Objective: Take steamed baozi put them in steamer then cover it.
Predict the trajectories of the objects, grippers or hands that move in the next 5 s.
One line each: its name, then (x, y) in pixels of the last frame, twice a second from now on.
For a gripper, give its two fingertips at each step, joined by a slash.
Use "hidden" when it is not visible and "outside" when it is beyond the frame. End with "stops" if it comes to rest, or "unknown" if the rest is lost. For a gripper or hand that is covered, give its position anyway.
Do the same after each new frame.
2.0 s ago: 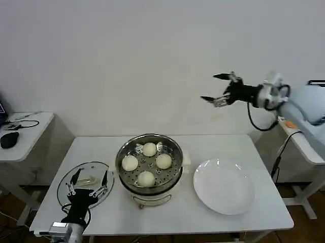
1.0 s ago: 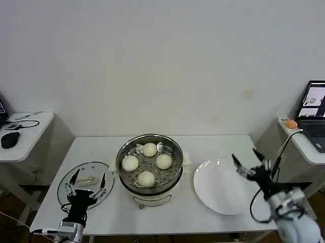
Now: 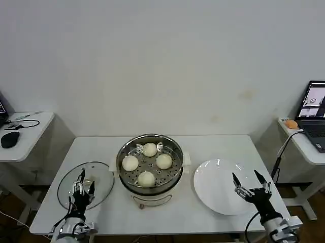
glass lid with white handle: (86, 186) (86, 186) (86, 186) (86, 186) (86, 186) (86, 186) (83, 185) (73, 177) (61, 161) (69, 149) (102, 151)
robot's left gripper: (89, 171)/(97, 181) (86, 171)/(91, 181) (84, 167)/(89, 178) (83, 165)/(88, 175) (84, 169)/(85, 170) (84, 174)/(84, 174) (81, 173)/(81, 173) (66, 165)/(66, 165) (43, 152)/(43, 152) (64, 129)/(64, 129) (100, 133)/(100, 133)
robot's right gripper: (235, 169)/(254, 167) (234, 172)/(253, 169) (234, 173)/(253, 171) (234, 176)/(253, 173) (233, 176)/(252, 174) (234, 178)/(253, 176) (235, 177)/(254, 176) (236, 177)/(255, 175) (237, 176)/(256, 176) (240, 177)/(260, 176) (241, 176)/(261, 175)

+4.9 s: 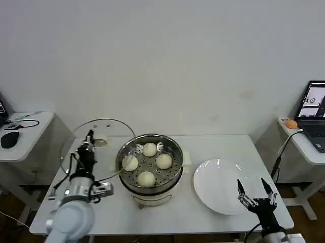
glass lid with white handle: (98, 150) (118, 154) (138, 156) (148, 156) (150, 157) (149, 159) stops
robot's left gripper: (94, 131)/(94, 131) (116, 136)/(116, 136) (138, 140)/(138, 140) (148, 138)/(148, 138) (151, 139)/(151, 139) (150, 142)/(150, 142) (149, 144)/(149, 144) (150, 143)/(150, 143) (149, 136)/(151, 149) (145, 136)/(149, 149) (138, 137)/(145, 151)

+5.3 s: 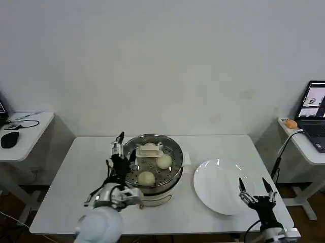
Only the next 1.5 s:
robot's left gripper: (129, 134)/(138, 148) (99, 142)/(116, 154) (84, 170)/(102, 177) (84, 179)/(103, 185)
robot's right gripper: (243, 175)/(263, 175) (234, 180)/(253, 180) (230, 185)/(248, 184) (227, 186)/(245, 184)

